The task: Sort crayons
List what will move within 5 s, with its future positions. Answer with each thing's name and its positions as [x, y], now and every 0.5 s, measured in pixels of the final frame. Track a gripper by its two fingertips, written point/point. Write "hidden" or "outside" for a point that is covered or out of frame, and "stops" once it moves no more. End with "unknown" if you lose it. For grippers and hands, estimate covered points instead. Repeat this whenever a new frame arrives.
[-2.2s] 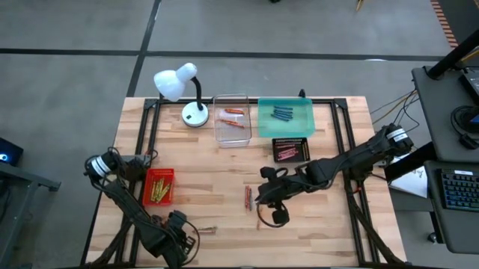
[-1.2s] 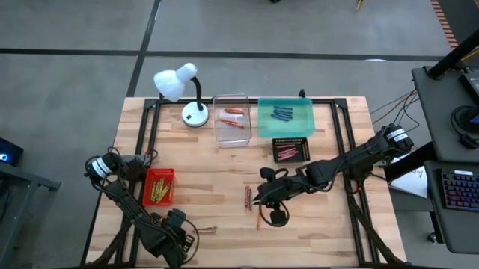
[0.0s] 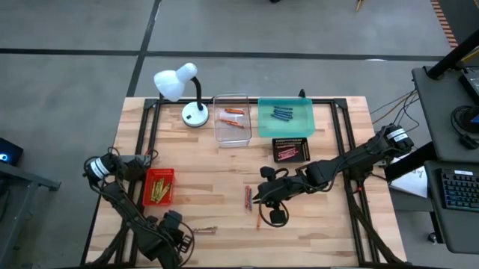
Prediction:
pink crayon: hidden hidden hidden hidden [208, 207] [214, 190] [213, 164] [219, 159] [223, 159] [226, 160] [228, 160]
robot's left gripper: [171, 230]/[176, 233] [172, 230]/[177, 233] [174, 233]/[178, 235] [180, 229]/[180, 229] [207, 206]/[207, 206] [214, 188]/[214, 188] [211, 160]/[211, 160] [223, 164]/[223, 164] [220, 159]/[220, 159] [226, 161]/[226, 161] [227, 160]/[227, 160]
robot's right gripper: [254, 203]/[254, 201] [254, 203]/[254, 201] [252, 203]/[251, 201] [253, 203]/[253, 201] [240, 200]/[240, 198] [239, 198]/[238, 196] [242, 183]/[241, 181] [237, 160]/[237, 158] [232, 150]/[233, 146] [229, 154]/[230, 146] [230, 159]/[230, 150]

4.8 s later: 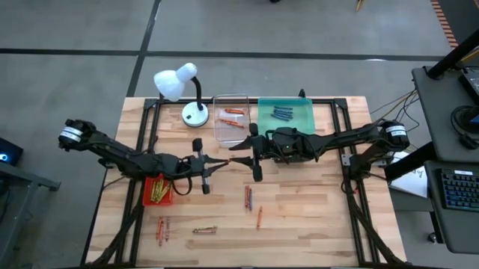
pink crayon: [228, 161] [228, 158] [228, 155] [233, 151] [237, 147] hidden hidden [286, 152] stops
robot's left gripper: [228, 162]/[228, 162] [225, 154]/[225, 154] [227, 155]/[227, 155] [226, 154]/[227, 156] [222, 146]/[225, 152] [222, 147]/[225, 153] [222, 147]/[225, 153] [224, 157]/[227, 163] [224, 181]/[225, 185] [200, 214]/[204, 217] [166, 231]/[172, 234]
robot's right gripper: [230, 159]/[229, 151] [231, 159]/[231, 150] [227, 158]/[226, 150] [226, 153]/[226, 153] [244, 144]/[244, 144] [286, 146]/[287, 146] [283, 147]/[284, 143] [260, 138]/[262, 135] [251, 134]/[252, 131] [250, 139]/[251, 136] [249, 144]/[250, 141]

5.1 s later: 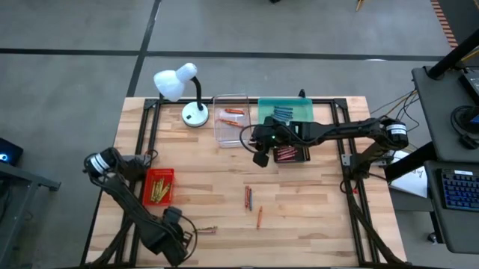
pink crayon: hidden hidden hidden hidden [209, 220] [212, 214] [216, 197] [210, 172] [204, 157] [211, 159] [221, 167]
robot's left gripper: [166, 230]/[172, 232] [167, 226]/[172, 228] [167, 226]/[172, 228] [171, 228]/[171, 228] [202, 222]/[202, 222] [212, 221]/[212, 221] [219, 189]/[219, 189] [211, 174]/[211, 174] [198, 152]/[198, 152] [216, 167]/[216, 167] [223, 172]/[223, 172]
robot's right gripper: [249, 144]/[250, 142] [250, 154]/[251, 151] [251, 154]/[251, 152] [251, 156]/[252, 153] [247, 164]/[247, 161] [241, 185]/[240, 181] [240, 194]/[237, 186] [242, 190]/[239, 180] [238, 178]/[237, 168] [237, 170]/[236, 161] [237, 173]/[236, 163]

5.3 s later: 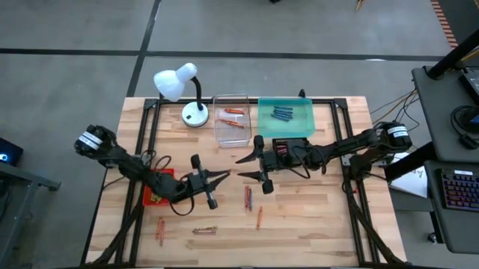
pink crayon: [228, 172] [234, 171] [239, 169] [256, 157] hidden hidden hidden hidden hidden hidden hidden
robot's left gripper: [229, 173]/[229, 173] [241, 169]/[241, 169] [241, 169]/[242, 170] [233, 157]/[238, 165] [232, 158]/[237, 166] [232, 158]/[237, 166] [235, 165]/[239, 173] [216, 175]/[220, 183] [186, 215]/[192, 221] [166, 233]/[173, 238] [152, 225]/[159, 229]
robot's right gripper: [237, 173]/[236, 163] [237, 174]/[236, 164] [237, 169]/[237, 168] [244, 156]/[244, 155] [276, 149]/[276, 149] [279, 145]/[280, 141] [274, 145]/[276, 139] [265, 152]/[266, 146] [259, 151]/[260, 145] [258, 155]/[259, 149] [257, 159]/[258, 154]

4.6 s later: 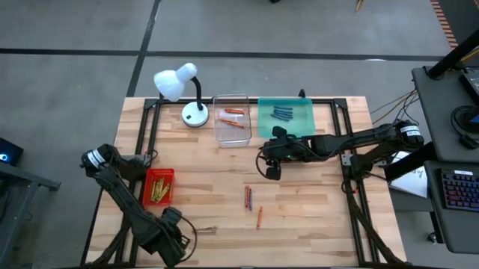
orange crayon: hidden hidden hidden hidden hidden hidden hidden hidden [215, 161] [220, 159] [225, 157]
robot's left gripper: [163, 232]/[170, 237] [152, 225]/[159, 229] [155, 226]/[159, 228] [155, 225]/[159, 227] [154, 224]/[158, 225] [156, 224]/[156, 224] [158, 221]/[158, 221] [201, 200]/[201, 200] [212, 153]/[212, 153] [224, 146]/[224, 146] [225, 154]/[225, 154]
robot's right gripper: [258, 156]/[259, 150] [257, 160]/[258, 154] [258, 162]/[258, 156] [259, 163]/[260, 157] [259, 163]/[260, 157] [258, 162]/[259, 157] [258, 162]/[259, 157] [258, 163]/[259, 158] [257, 165]/[258, 161] [249, 159]/[249, 154] [239, 156]/[239, 149]

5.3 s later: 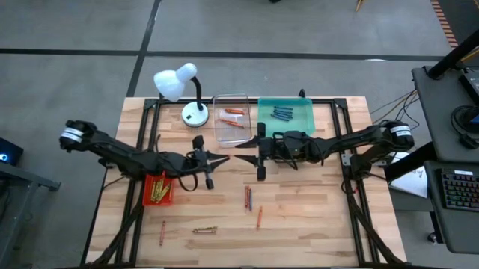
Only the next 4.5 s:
orange crayon: [228, 156] [230, 155] [231, 154] [231, 154] [231, 153] [231, 151] [230, 148] [231, 133] [229, 117] hidden
robot's left gripper: [229, 157]/[229, 157] [233, 156]/[233, 156] [233, 155]/[233, 155] [232, 153]/[232, 153] [232, 153]/[232, 153] [233, 151]/[233, 151] [231, 147]/[231, 147] [229, 144]/[232, 151] [214, 133]/[220, 140] [211, 133]/[217, 140]
robot's right gripper: [235, 155]/[235, 147] [232, 157]/[232, 150] [232, 156]/[232, 150] [232, 155]/[232, 151] [232, 155]/[232, 148] [228, 151]/[229, 144] [225, 148]/[225, 146] [228, 132]/[228, 132] [231, 116]/[231, 116] [228, 117]/[229, 115]

